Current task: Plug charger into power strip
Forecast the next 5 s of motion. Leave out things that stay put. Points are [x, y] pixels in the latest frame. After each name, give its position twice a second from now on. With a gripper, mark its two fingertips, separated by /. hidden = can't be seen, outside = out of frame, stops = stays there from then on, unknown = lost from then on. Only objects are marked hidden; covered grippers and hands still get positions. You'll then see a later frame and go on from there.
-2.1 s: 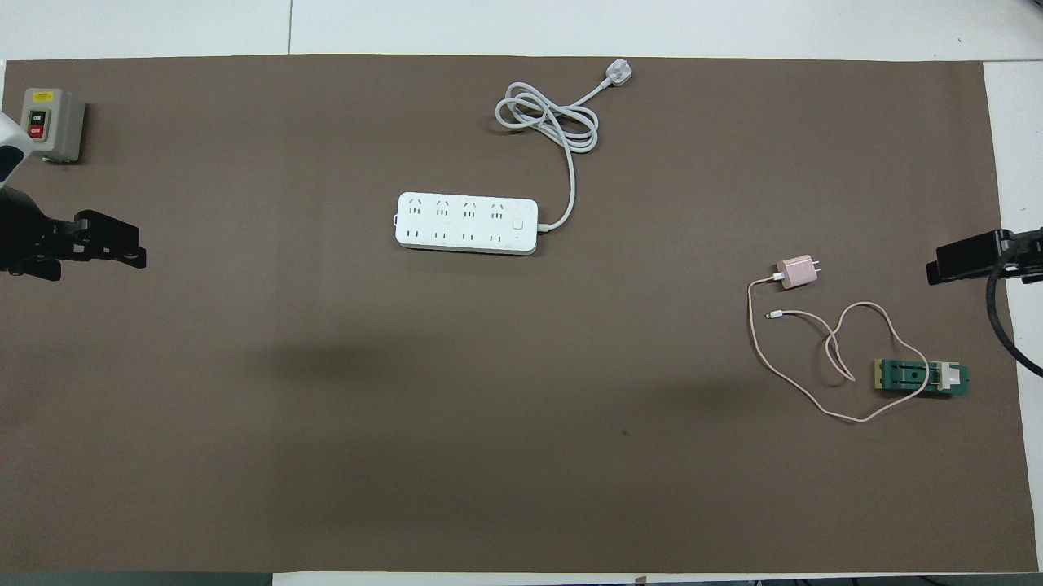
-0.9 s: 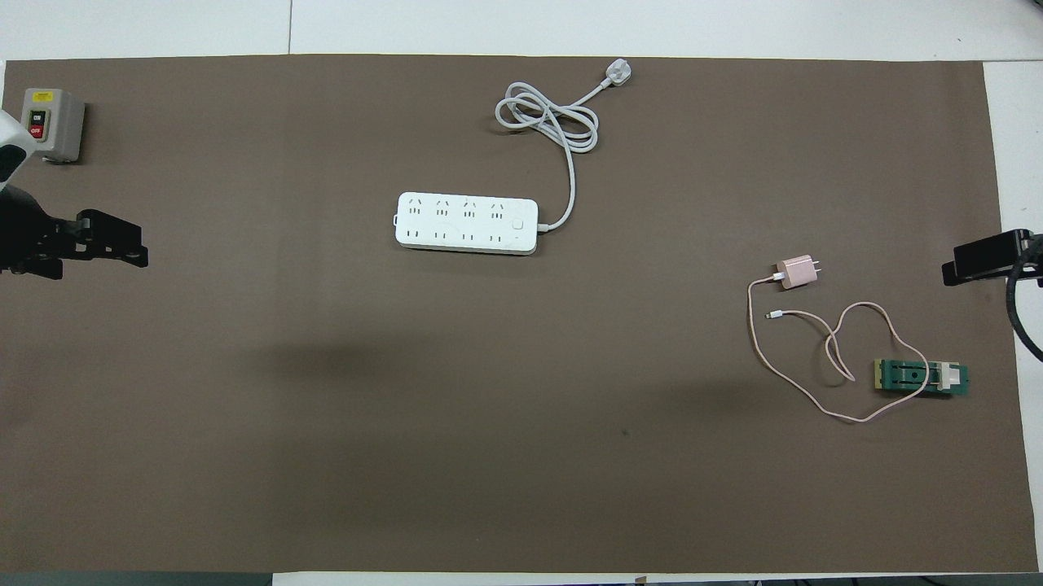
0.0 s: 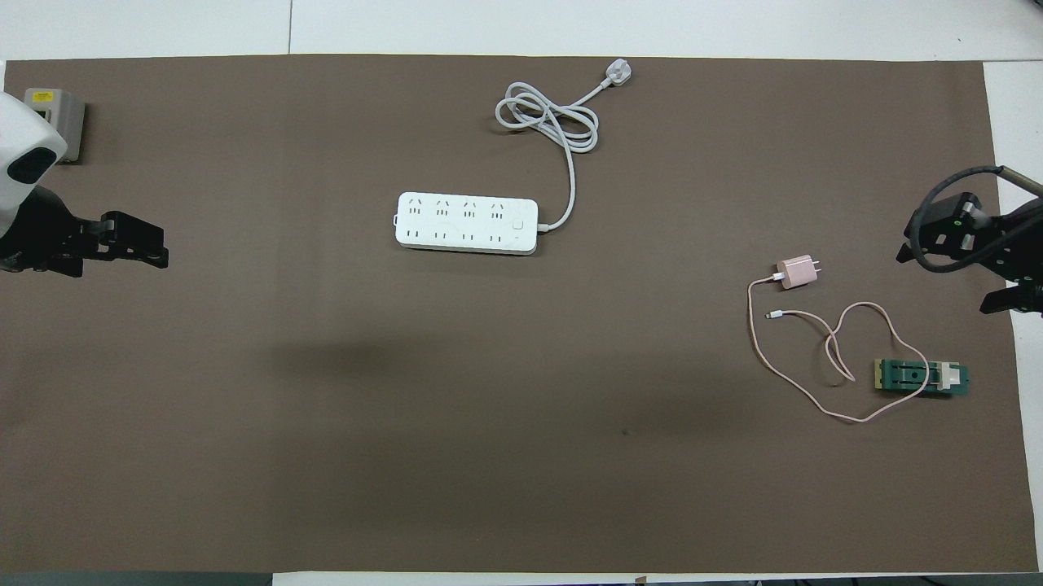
robot's left gripper: [159, 259]/[78, 268] [184, 251]/[107, 258] [191, 265]/[115, 271] [199, 276]/[125, 282] [237, 289]/[166, 291] [270, 288]/[201, 287] [271, 286]/[202, 287] [321, 280]/[268, 298] [342, 264]/[305, 287] [408, 262]/[396, 282] [474, 290]/[475, 299]
robot's right gripper: [985, 301]/[906, 255] [928, 322]/[878, 256] [900, 324]/[874, 258] [869, 305]/[852, 244] [837, 281]/[817, 223] [820, 291]/[800, 237] [816, 297]/[797, 244] [810, 302]/[792, 249] [811, 303]/[793, 252] [801, 289]/[792, 263] [798, 272]/[790, 245]

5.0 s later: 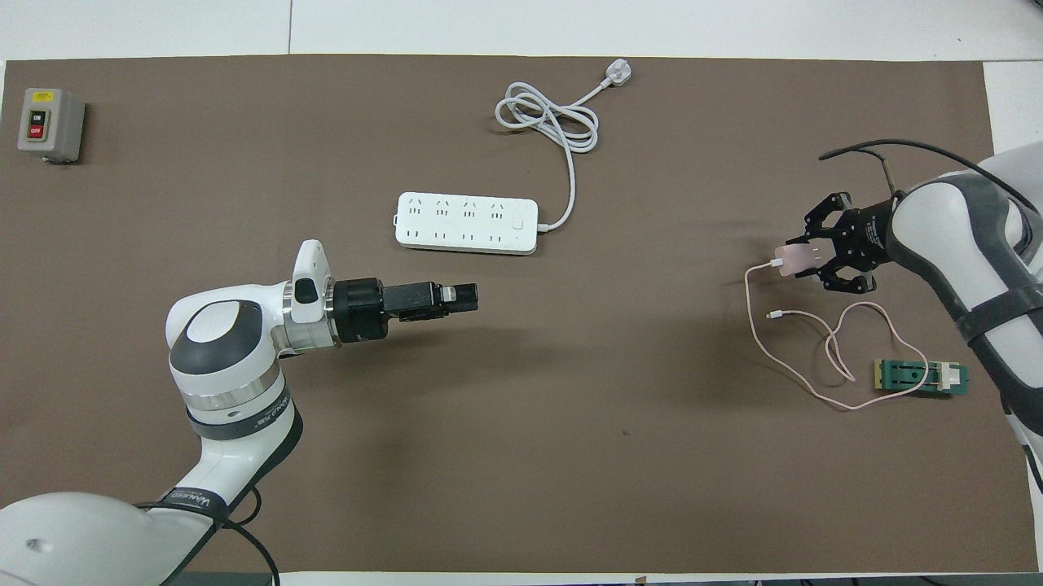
pink charger with cable: [795, 259] [735, 246] [631, 273] [560, 302] [511, 318] [512, 310] [525, 301] stops
robot's left gripper: [474, 290]/[475, 299] [501, 286]/[504, 296] [502, 278]/[508, 289] [497, 274]/[503, 285] [494, 271]/[499, 283] [491, 264]/[490, 278] [502, 273]/[500, 285] [511, 282]/[508, 293] [511, 301]/[506, 310] [520, 307]/[513, 314] [529, 308]/[523, 312]
robot's right gripper: [798, 272]/[790, 245] [734, 261]/[728, 231] [633, 293]/[627, 260] [564, 323]/[558, 290] [511, 340]/[507, 307] [519, 324]/[514, 291] [531, 315]/[525, 282] stops

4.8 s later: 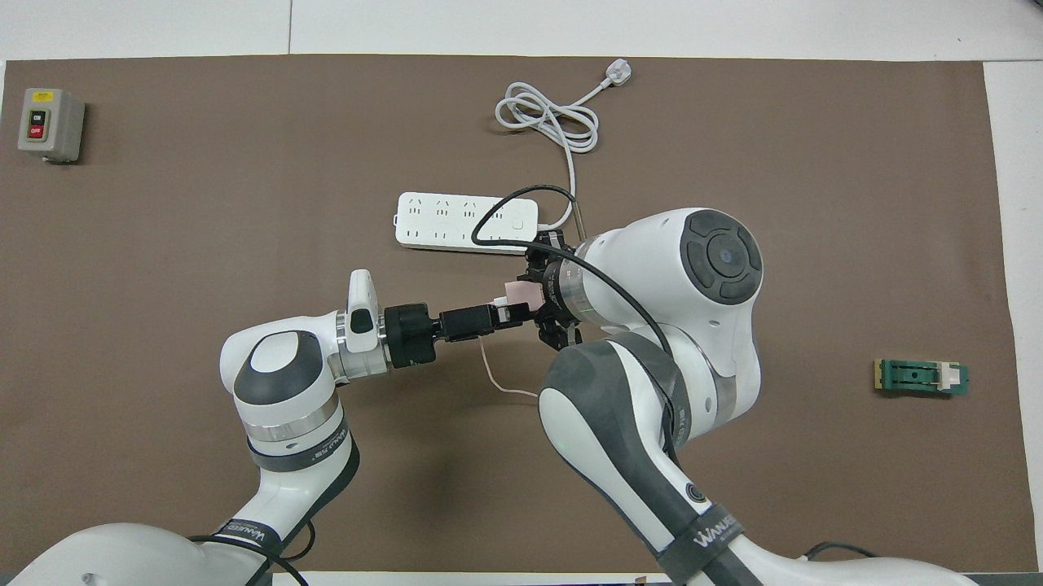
pink charger with cable: [525, 296] [527, 295] [528, 292] [523, 283] [498, 260] [464, 240] [420, 230] [410, 203] [296, 162] [177, 216] [149, 233]
robot's left gripper: [525, 308]/[518, 315] [529, 307]/[525, 310] [529, 306]/[526, 308] [527, 297]/[523, 299] [505, 270]/[501, 274] [471, 250]/[463, 257] [431, 243]/[418, 249] [423, 215]/[408, 216] [297, 177]/[279, 168] [176, 236]/[152, 234] [140, 259]/[114, 262]
robot's right gripper: [531, 312]/[525, 280] [532, 311]/[526, 278] [533, 309]/[527, 276] [536, 317]/[527, 267] [558, 313]/[546, 247] [635, 291]/[611, 227] [727, 280]/[700, 214] [798, 294]/[744, 247] [860, 283]/[790, 259] [925, 268]/[848, 259] [911, 261]/[833, 260]

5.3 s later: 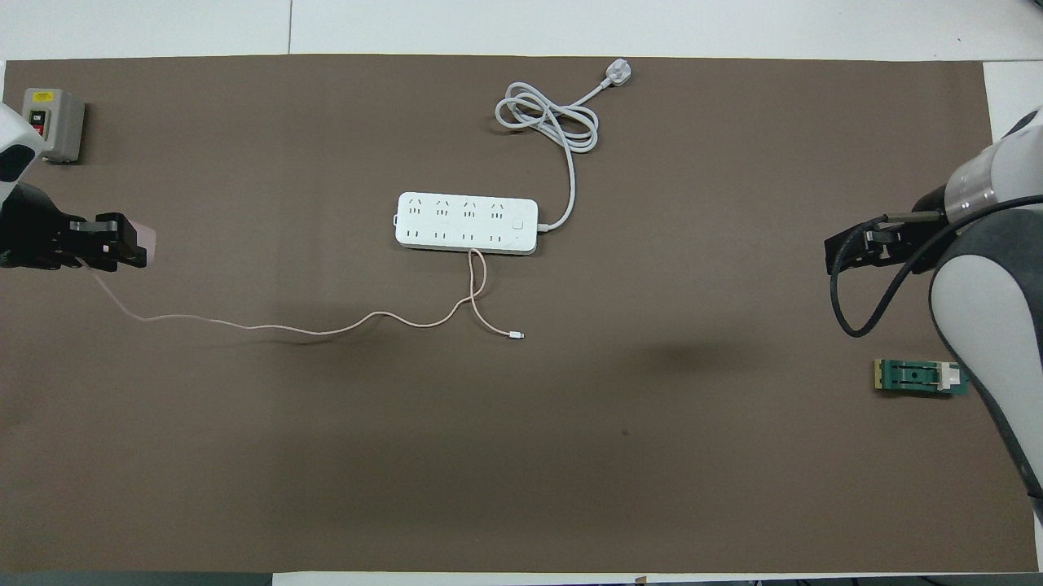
pink charger with cable: [134, 243] [129, 244] [139, 234] [159, 226] [285, 246] [353, 256] [389, 238] [414, 224] stops
robot's left gripper: [138, 258]/[112, 262] [130, 258]/[105, 265] [120, 258]/[98, 276] [172, 210]/[165, 236] [299, 236]/[297, 261] [360, 249]/[358, 271] [396, 226]/[396, 248] [418, 212]/[418, 232] stops
robot's right gripper: [910, 264]/[831, 265] [941, 270]/[860, 268] [962, 261]/[881, 256] [957, 258]/[876, 253] [965, 258]/[882, 253] stops

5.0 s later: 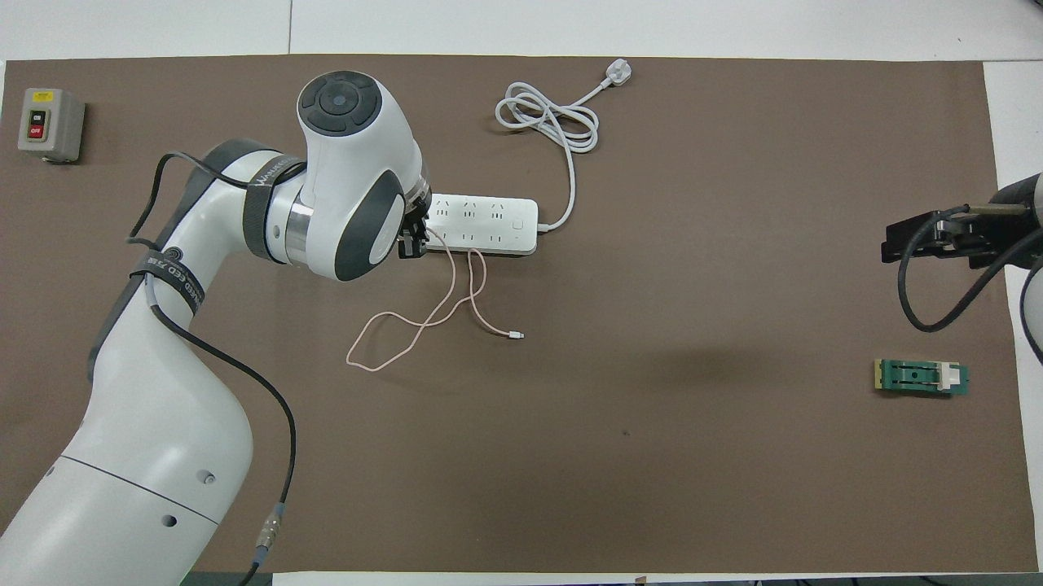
robot's left gripper: [421, 219]/[421, 238] [420, 217]/[421, 236] [421, 220]/[422, 239] [422, 221]/[422, 240] [423, 223]/[423, 242] [422, 223]/[423, 242] [389, 185]/[391, 245] [313, 169]/[303, 242] [136, 211]/[79, 285] [19, 277]/outside [39, 282]/outside

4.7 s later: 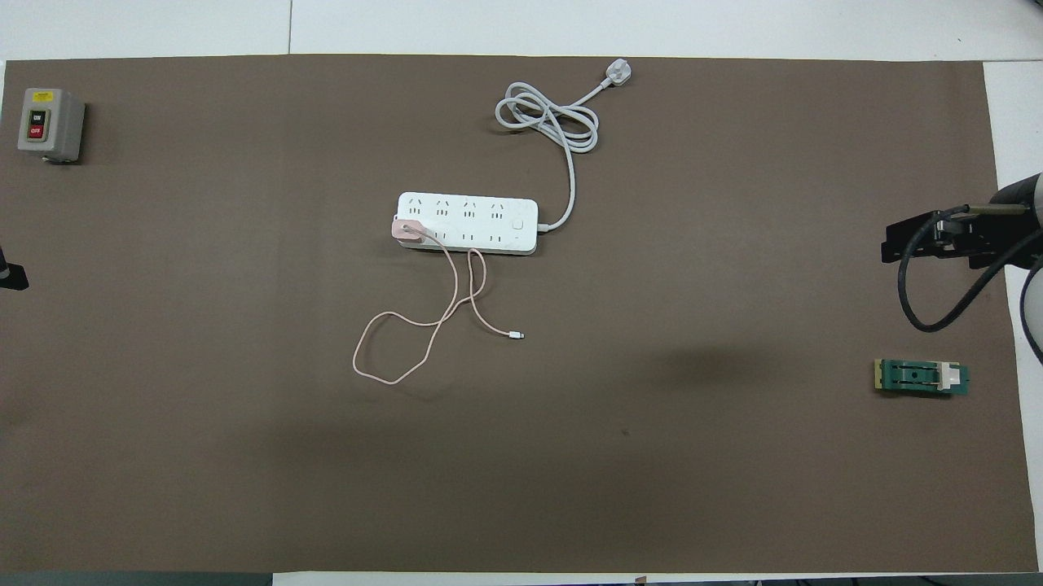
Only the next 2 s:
robot's left gripper: [12, 280]/outside [47, 288]/outside [64, 291]/outside [88, 294]/outside [94, 302]/[2, 312]

